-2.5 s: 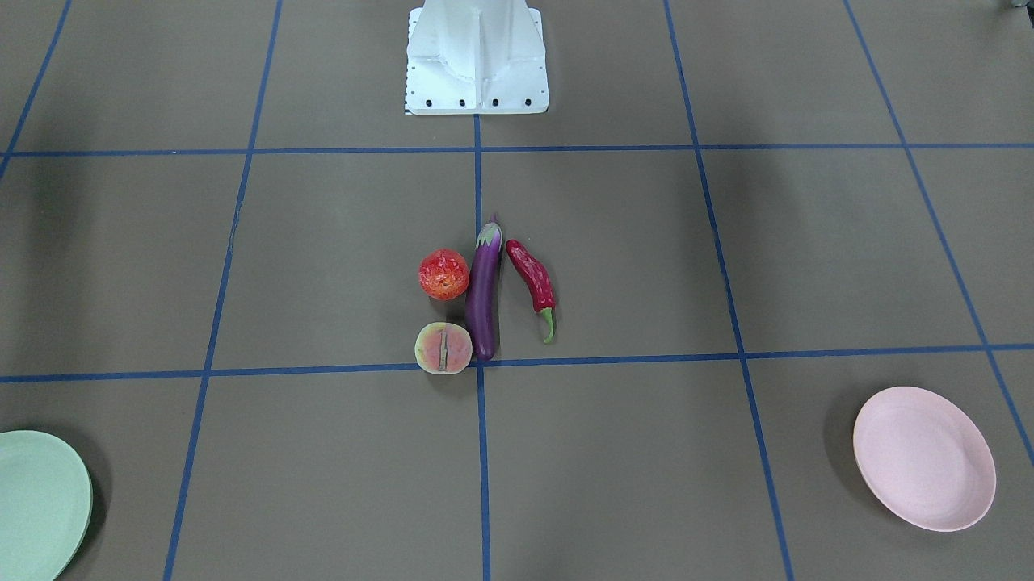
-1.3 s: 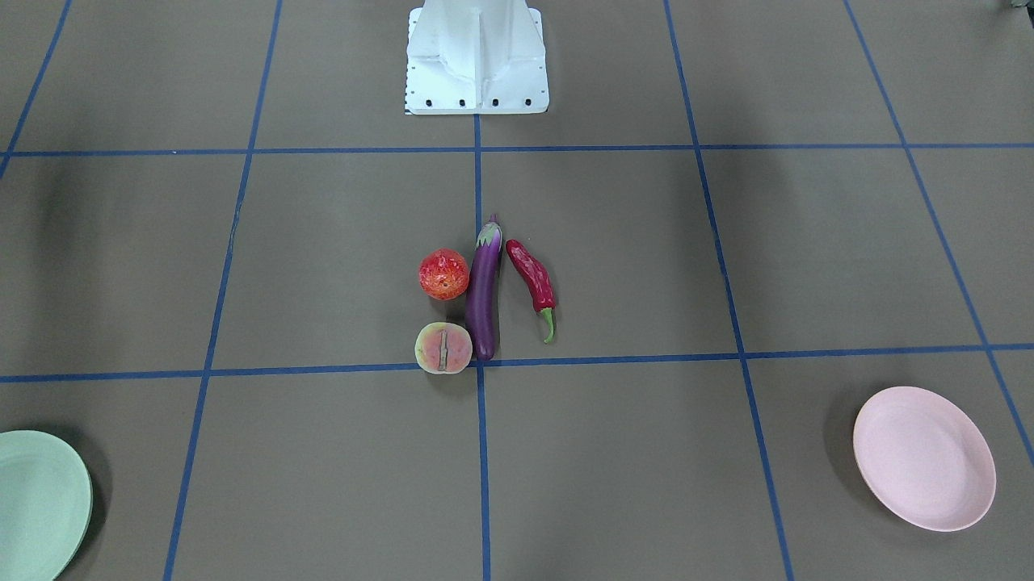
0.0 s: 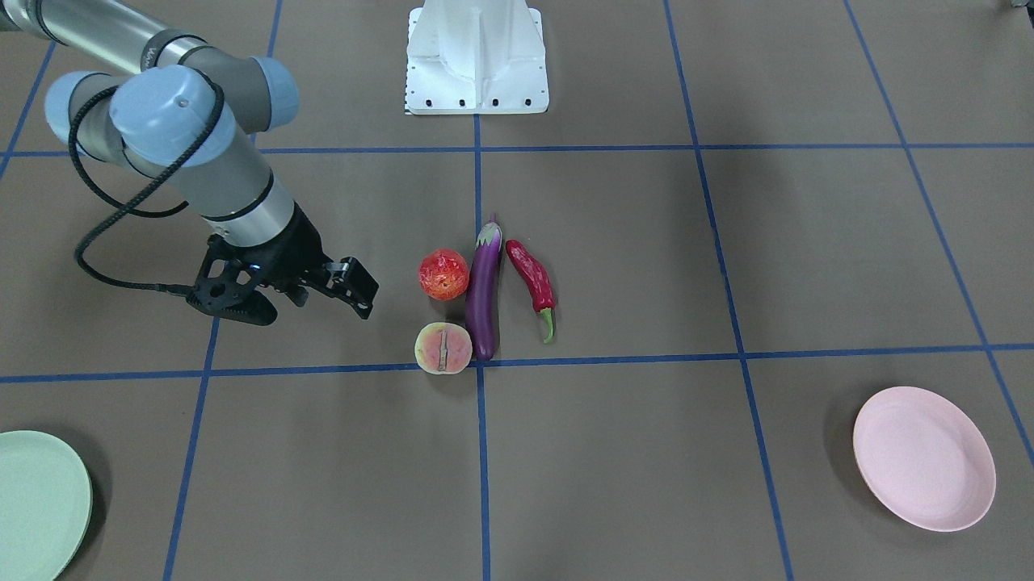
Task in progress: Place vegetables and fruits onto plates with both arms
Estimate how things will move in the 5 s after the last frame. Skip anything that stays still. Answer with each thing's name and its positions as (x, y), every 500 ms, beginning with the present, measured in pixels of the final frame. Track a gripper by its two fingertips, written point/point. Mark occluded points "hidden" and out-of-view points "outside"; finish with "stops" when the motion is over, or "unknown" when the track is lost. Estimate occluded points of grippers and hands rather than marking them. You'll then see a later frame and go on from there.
pale pink peach: (443, 347) (443, 347) (443, 347) (443, 347) (443, 347) (443, 347) (440, 351) (411, 368) (271, 397) (130, 426) (0, 452)
robot's left gripper: outside outside/(983, 204) (956, 215)/(905, 211) (937, 217)/(886, 212) (936, 216)/(884, 211) (936, 216)/(884, 211) (932, 214)/(881, 210) (901, 216)/(851, 214) (802, 228)/(752, 231) (681, 236)/(629, 241) (599, 262)/(545, 269)
robot's right gripper: (364, 310)/(305, 301) (431, 348)/(374, 328) (463, 361)/(411, 334) (462, 364)/(415, 334) (463, 360)/(419, 328) (467, 356)/(423, 325) (465, 358)/(427, 331) (441, 375)/(401, 349) (283, 427)/(238, 401) (67, 458)/(10, 441) (6, 458)/outside

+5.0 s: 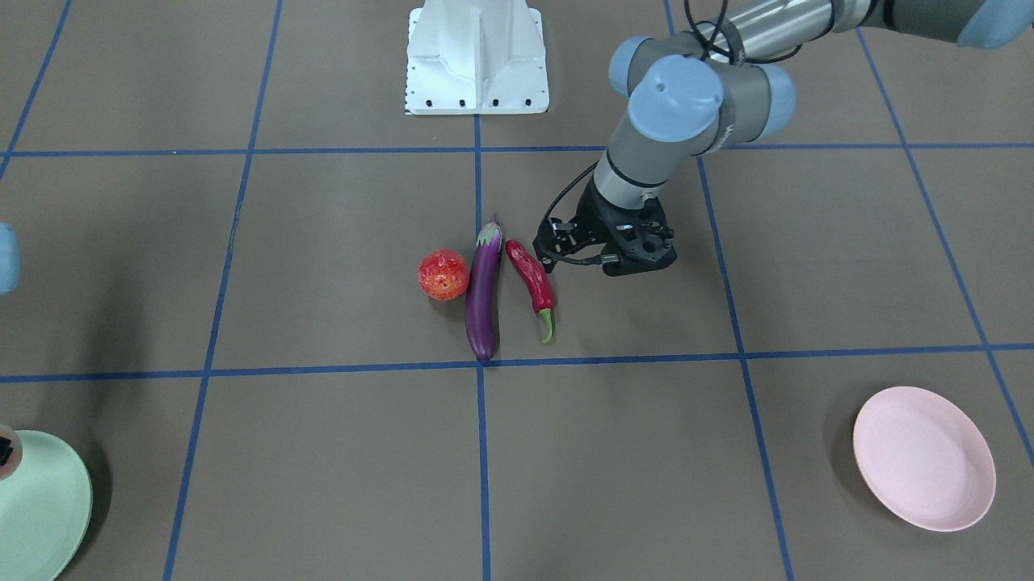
red chili pepper: (533, 284) (533, 284) (533, 284) (557, 290) (630, 310) (746, 355) (922, 435) (949, 449) (958, 455) stops
robot's left gripper: (602, 260)/(548, 267) (576, 277)/(523, 286) (563, 283)/(516, 292) (547, 281)/(524, 286) (603, 293)/(585, 296) (757, 352)/(738, 356) (935, 435)/(916, 443) (1001, 457)/(966, 471) (1011, 455)/(949, 480) (995, 456)/(934, 480) (980, 454)/(919, 479)
robot's right gripper: (6, 457)/outside (20, 461)/outside (33, 461)/outside (47, 458)/outside (222, 390)/(162, 378) (354, 319)/(302, 306) (404, 278)/(354, 266) (429, 265)/(380, 254) (453, 259)/(405, 247) (457, 269)/(409, 256) (463, 278)/(415, 266)

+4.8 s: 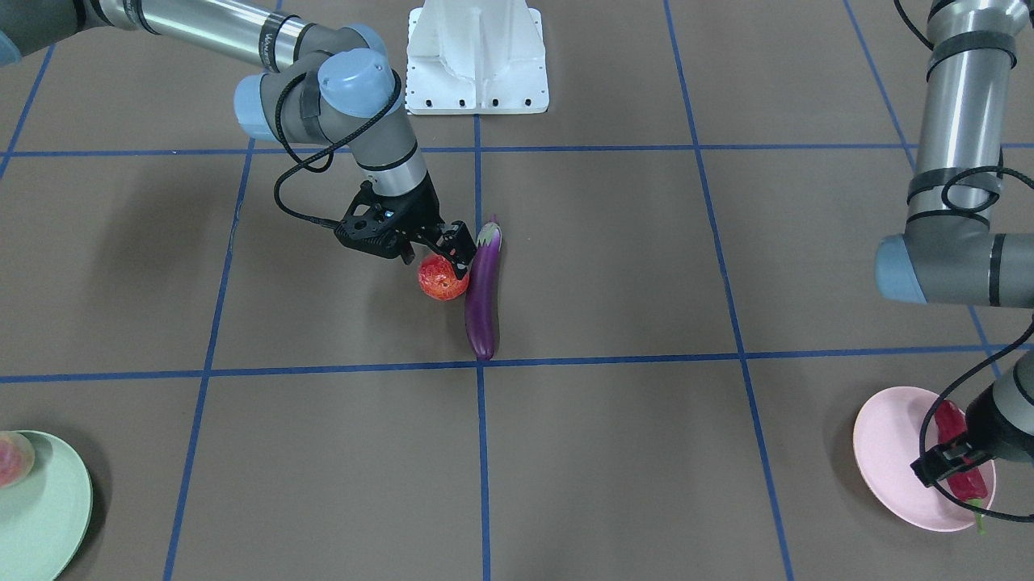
red pomegranate: (443, 274) (444, 276) (441, 280) (400, 302) (359, 325) (245, 377) (114, 437) (0, 493) (0, 522) (0, 552) (19, 543)
robot's left gripper: (987, 455)/(926, 479) (977, 453)/(916, 478) (974, 453)/(913, 478) (960, 453)/(900, 478) (820, 418)/(767, 444) (686, 373)/(634, 395) (620, 350)/(567, 367) (615, 348)/(562, 366) (608, 344)/(557, 362) (595, 337)/(543, 355) (575, 294)/(521, 311)
robot's right gripper: (461, 275)/(413, 262) (467, 283)/(419, 271) (470, 283)/(424, 272) (468, 277)/(427, 269) (396, 320)/(360, 301) (246, 411)/(218, 378) (64, 489)/(26, 454) (3, 519)/outside outside outside outside

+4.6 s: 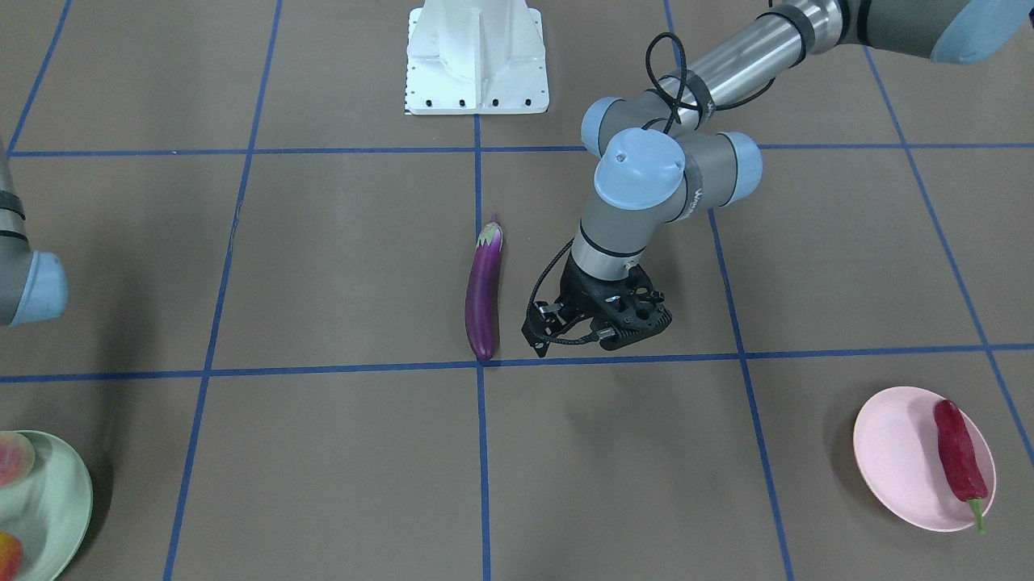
red pomegranate: (0, 557) (23, 541) (44, 526) stops
purple eggplant: (483, 290) (483, 290) (483, 290) (483, 290) (483, 290) (483, 290) (522, 306) (663, 361) (859, 417) (938, 443) (928, 451)
robot's left gripper: (593, 333)/(540, 350) (571, 287)/(517, 304) (551, 260)/(498, 274) (522, 252)/(468, 260) (508, 272)/(456, 275) (501, 280)/(465, 281) (498, 289)/(476, 290) (647, 340)/(622, 339) (874, 395)/(846, 395) (965, 433)/(938, 434) (981, 438)/(917, 438)
robot's right gripper: outside outside (18, 484)/outside (56, 450)/(2, 428) (67, 445)/(13, 423) (72, 442)/(19, 421) (77, 433)/(23, 412) (67, 374)/(13, 360) (57, 331)/(2, 320) (55, 317)/(0, 308) (56, 315)/(1, 307)

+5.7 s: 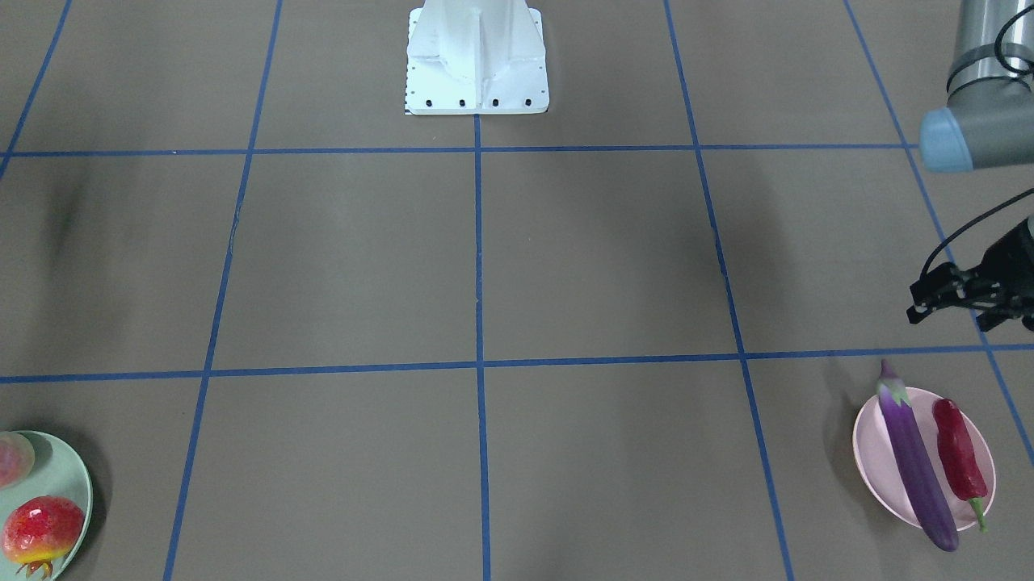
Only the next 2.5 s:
robot's left gripper: (977, 329)/(912, 321) (1000, 231)/(939, 224) (1018, 169)/(958, 163) (1032, 161)/(971, 153) outside/(985, 154) outside/(988, 155)

